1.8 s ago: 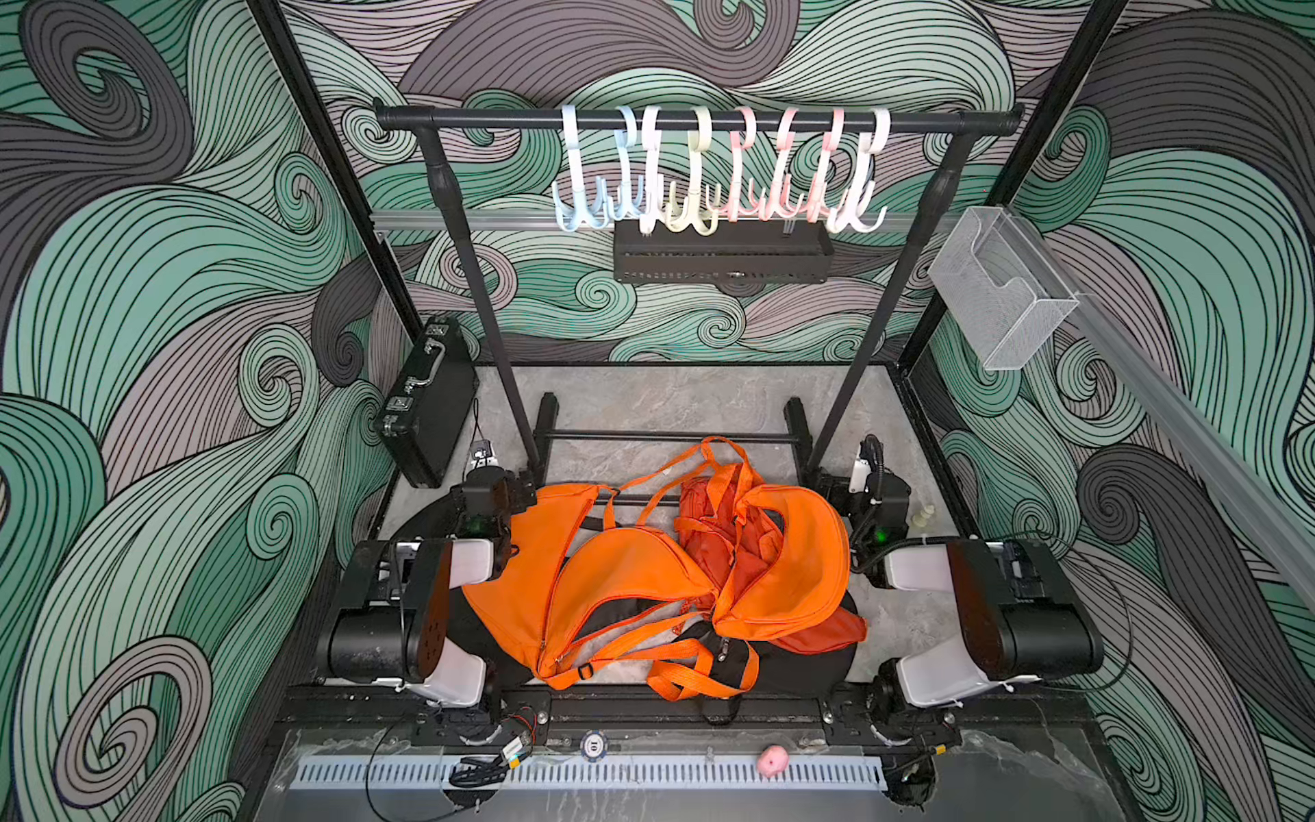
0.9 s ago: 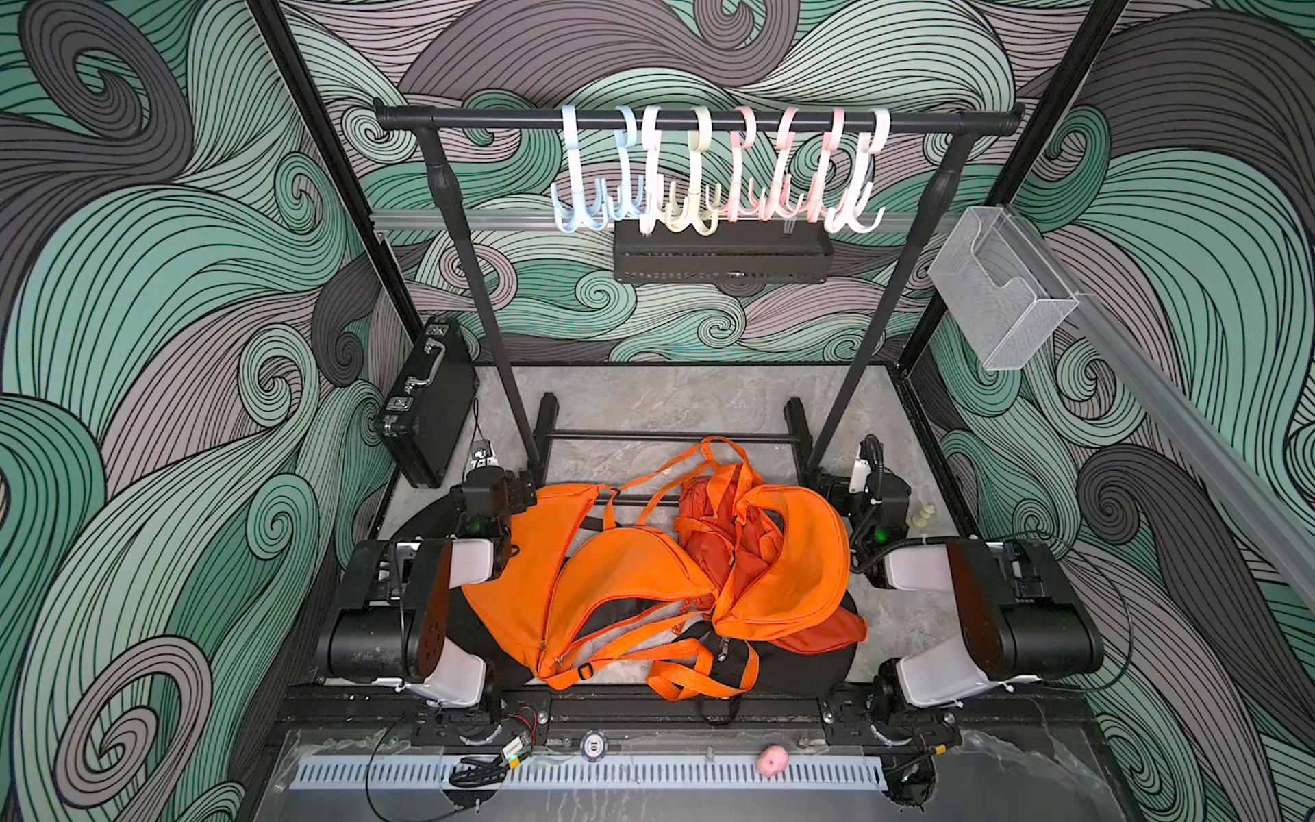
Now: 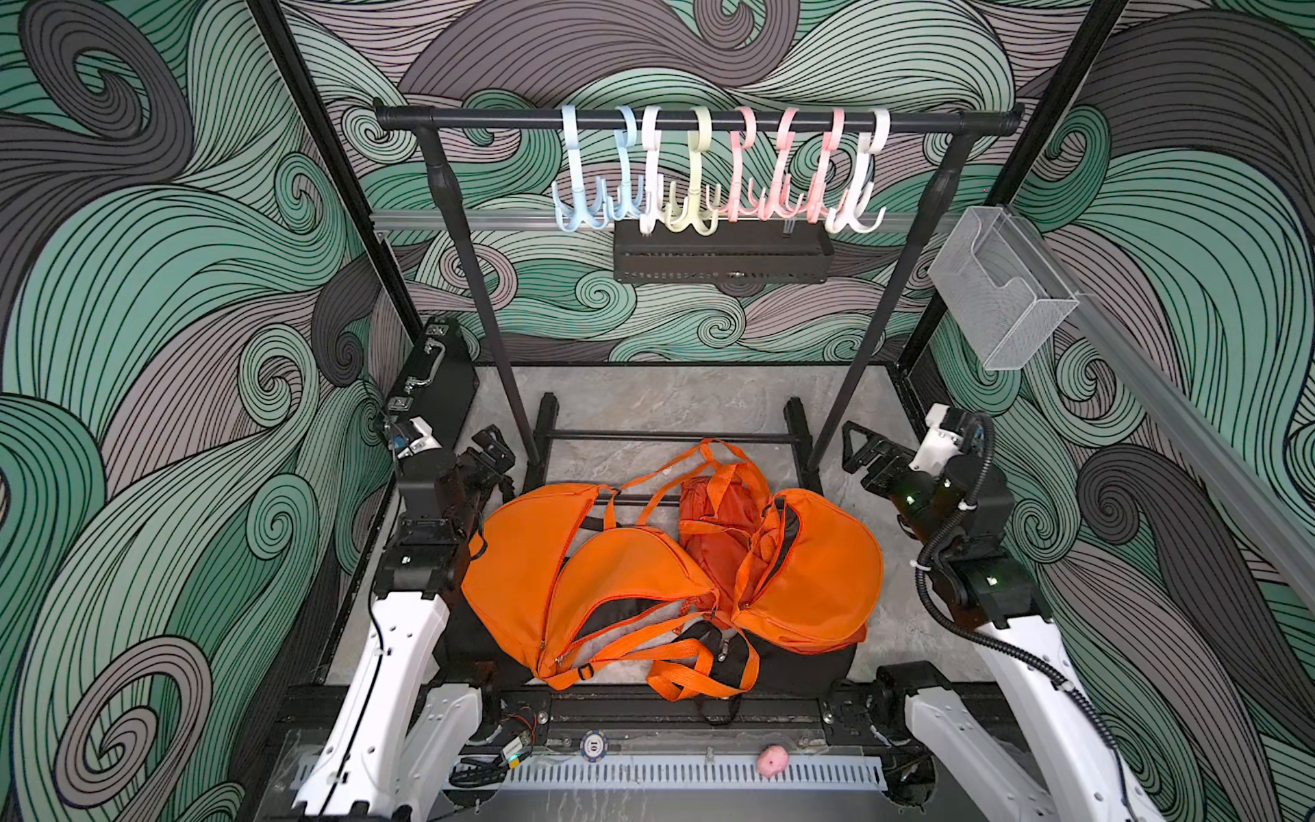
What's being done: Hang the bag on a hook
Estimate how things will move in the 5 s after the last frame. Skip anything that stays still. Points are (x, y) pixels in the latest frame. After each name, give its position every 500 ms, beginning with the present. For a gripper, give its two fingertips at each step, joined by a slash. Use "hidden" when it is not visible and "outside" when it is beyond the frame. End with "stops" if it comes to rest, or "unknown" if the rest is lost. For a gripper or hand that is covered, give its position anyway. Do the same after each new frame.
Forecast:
bright orange sling bag: (812, 569) (805, 577) (804, 581) (797, 561) (769, 552) (764, 546) (765, 543) (758, 548) (719, 566) (703, 573) (703, 573)
left gripper: (489, 427)/(510, 456) (522, 466)/(534, 503) (540, 476)/(547, 514) (594, 491)/(585, 532) (666, 530)/(647, 564) (685, 524)/(674, 554) (664, 512)/(663, 535) (624, 506)/(628, 517) (630, 485)/(634, 494) (636, 466)/(640, 474) (644, 467)/(648, 476)
right gripper: (842, 460)/(851, 423) (742, 532)/(746, 506) (751, 538)/(757, 516) (764, 507)/(768, 496) (758, 479)/(762, 473) (754, 476)/(756, 469) (760, 481)/(762, 473) (773, 489)/(775, 481) (762, 491)/(766, 481) (684, 530)/(693, 519) (645, 515)/(657, 501)

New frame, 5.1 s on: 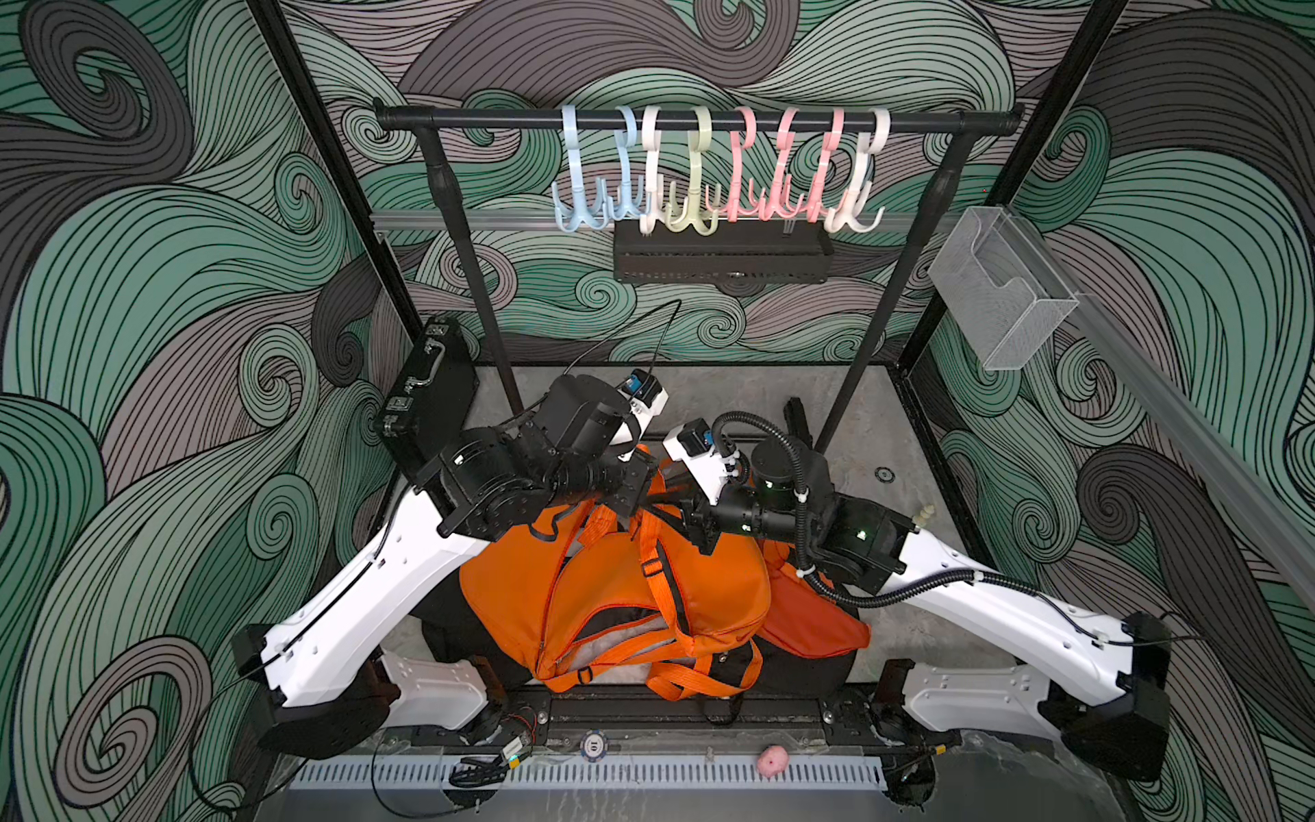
bright orange sling bag: (703, 573) (722, 568) (730, 564) (732, 561) (735, 558) (736, 558) (736, 559) (734, 555) (750, 524) (809, 434) (826, 411)
left gripper: (645, 469)/(649, 477) (645, 499)/(651, 508) (653, 524)/(661, 530) (664, 535)/(660, 549) (676, 561)/(663, 582) (693, 571)/(680, 595) (707, 566)/(696, 590) (689, 533)/(686, 548) (673, 437)/(676, 448) (720, 335)/(724, 346) (762, 294)/(766, 304)
right gripper: (641, 508)/(653, 493) (710, 485)/(717, 476) (748, 468)/(754, 459) (759, 456)/(765, 448) (767, 448)/(773, 439) (765, 450)/(772, 442) (762, 454)/(768, 446) (769, 450)/(776, 442) (816, 394)/(822, 385) (879, 288)/(885, 280) (896, 218)/(902, 210)

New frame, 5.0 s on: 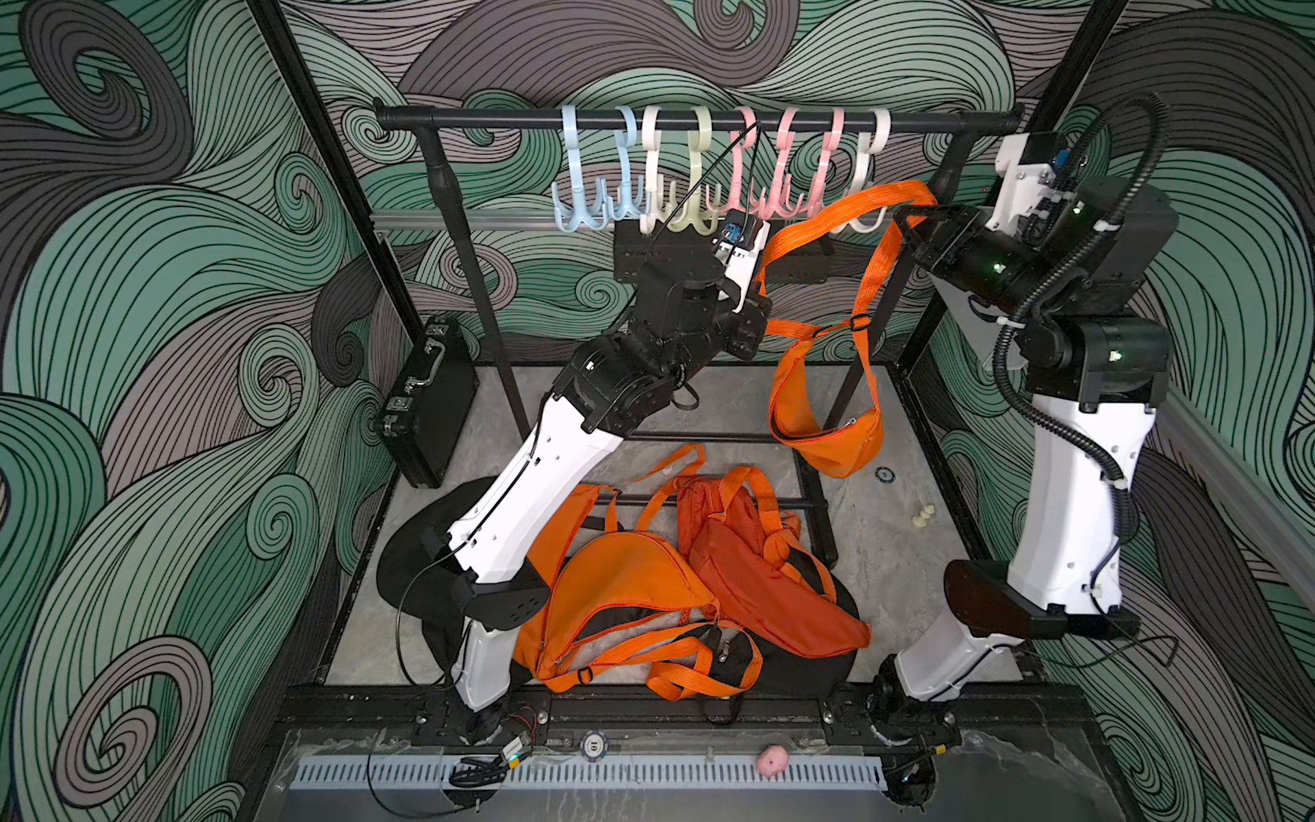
bright orange sling bag: (826, 411) (800, 384) (797, 413) (777, 416) (771, 417) (775, 412) (763, 390) (776, 398) (796, 416) (774, 413) (764, 409)
white plastic hook: (859, 179) (855, 174) (840, 163) (831, 159) (827, 158) (828, 158) (830, 157) (850, 155) (876, 154) (856, 152) (846, 150)
pink plastic hook: (820, 173) (816, 169) (803, 162) (796, 159) stops
left gripper: (762, 294)/(766, 304) (776, 314)/(780, 325) (793, 338)/(798, 349) (797, 345)/(801, 355) (796, 347)/(800, 357) (789, 342)/(793, 353) (770, 321)/(775, 332) (769, 331)/(779, 344) (772, 348)/(790, 366) (710, 405)/(732, 421) (637, 478)/(660, 491)
right gripper: (896, 218)/(902, 210) (875, 225)/(881, 216) (852, 242)/(858, 234) (830, 255)/(836, 247) (819, 260)/(826, 252) (824, 241)/(831, 233) (816, 235)/(822, 226) (836, 259)/(842, 245) (863, 290)/(869, 268) (884, 338)/(878, 293) (773, 478)/(780, 448)

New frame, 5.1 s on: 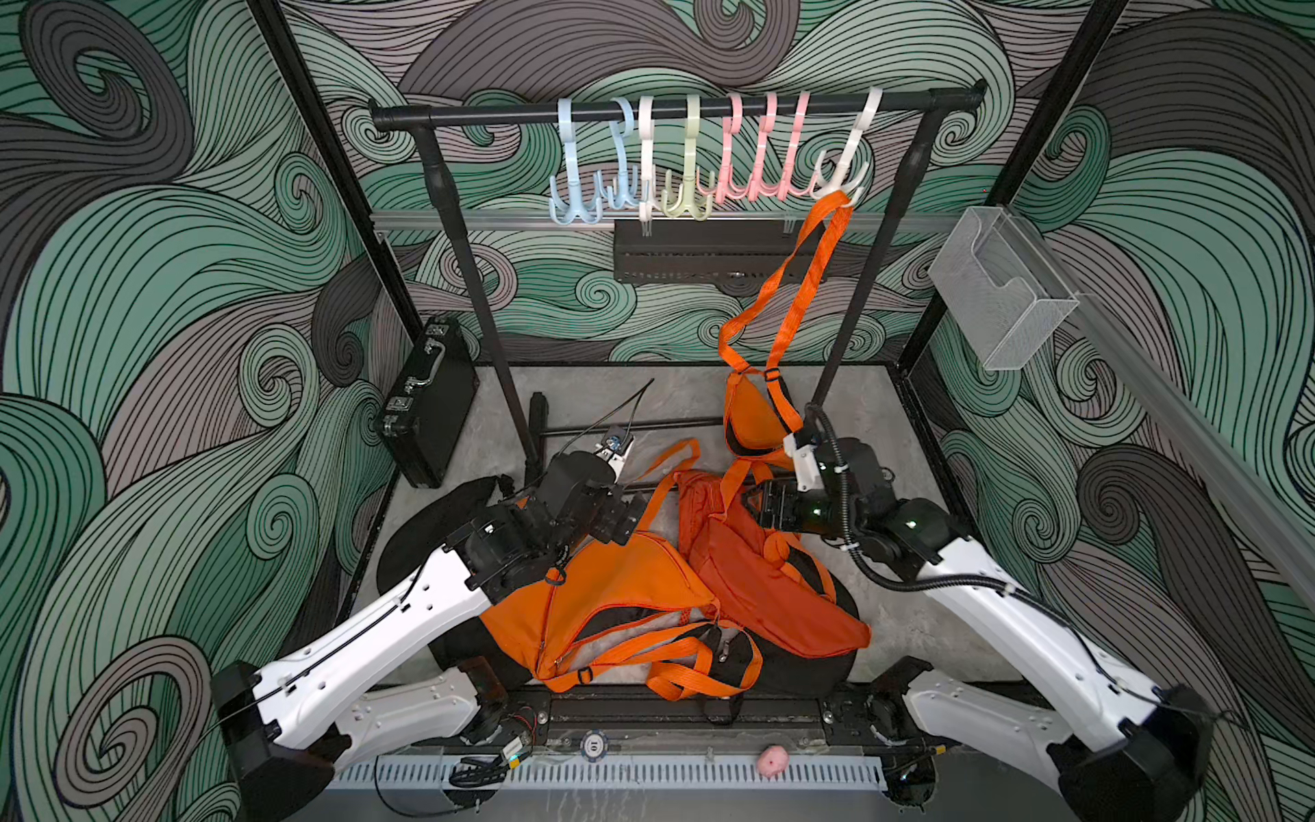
red-orange waist bag: (766, 577) (766, 577) (765, 577) (729, 549) (684, 594) (705, 588) (694, 601) (699, 611) (714, 602) (728, 580) (720, 588)
left gripper: (623, 493)/(645, 506) (610, 499)/(633, 512) (610, 498)/(633, 510) (594, 495)/(618, 497) (586, 497)/(629, 471) (618, 518)/(664, 526) (630, 533)/(664, 544) (656, 516)/(673, 531) (652, 504)/(660, 513) (631, 505)/(639, 513) (631, 518)/(639, 526)
right gripper: (744, 510)/(754, 485) (723, 485)/(736, 466) (694, 473)/(701, 461) (678, 440)/(682, 432) (678, 514)/(680, 506) (680, 516)/(682, 508) (681, 527)/(683, 519) (692, 547)/(694, 539) (726, 517)/(729, 509) (743, 467)/(750, 458) (716, 493)/(731, 476)

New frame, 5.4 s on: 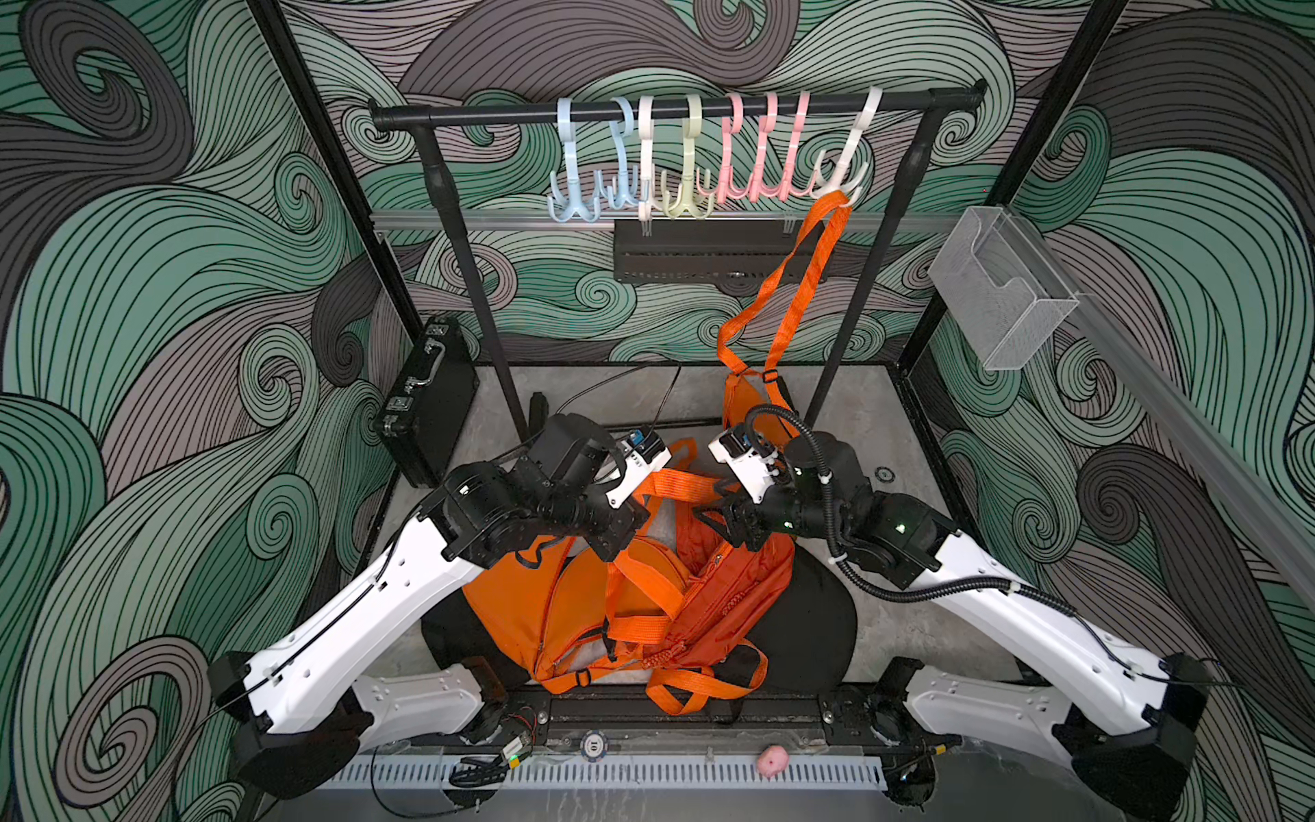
red-orange waist bag: (713, 594) (713, 594) (711, 594) (729, 584) (719, 388) (770, 427) (742, 364) (756, 375) (760, 387) (758, 394) (758, 400)
left gripper: (631, 528)/(639, 536) (631, 528)/(639, 536) (631, 528)/(639, 536) (660, 436)/(666, 446) (713, 310)/(717, 321) (732, 277)/(736, 288) (740, 255)/(744, 265) (740, 256)/(744, 266) (741, 260)/(745, 270) (744, 272)/(748, 282) (740, 289)/(744, 300)
right gripper: (694, 514)/(715, 491) (680, 485)/(701, 469) (672, 491)/(682, 481) (752, 419)/(758, 411) (797, 273)/(803, 265) (803, 218)/(810, 210) (810, 189)/(818, 181) (804, 194)/(813, 186) (800, 205)/(808, 197) (801, 211)/(809, 203) (814, 206)/(822, 195)

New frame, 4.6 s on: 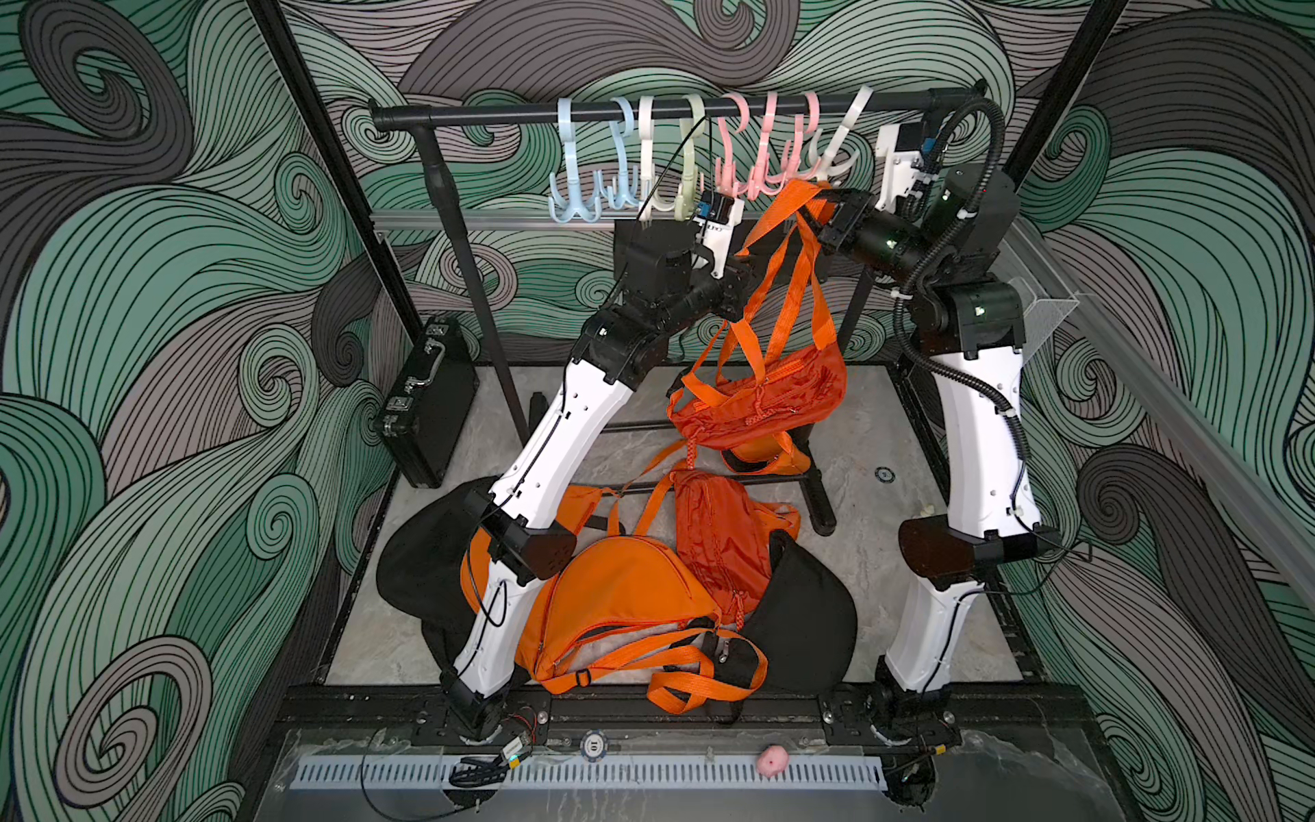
left gripper: (744, 273)/(748, 284) (740, 292)/(744, 302) (739, 303)/(744, 313) (738, 309)/(742, 319) (742, 315)/(747, 325) (740, 321)/(756, 331) (746, 328)/(767, 337) (770, 337)/(792, 344) (761, 377)/(786, 386) (696, 441)/(719, 445) (616, 481)/(638, 479)
right gripper: (801, 212)/(810, 203) (816, 206)/(824, 193) (814, 210)/(824, 194) (798, 216)/(810, 199) (796, 234)/(813, 215) (845, 281)/(838, 243) (872, 334)/(858, 282) (884, 371)/(868, 314) (864, 410)/(847, 357) (804, 481)/(787, 441) (721, 582)/(730, 559)

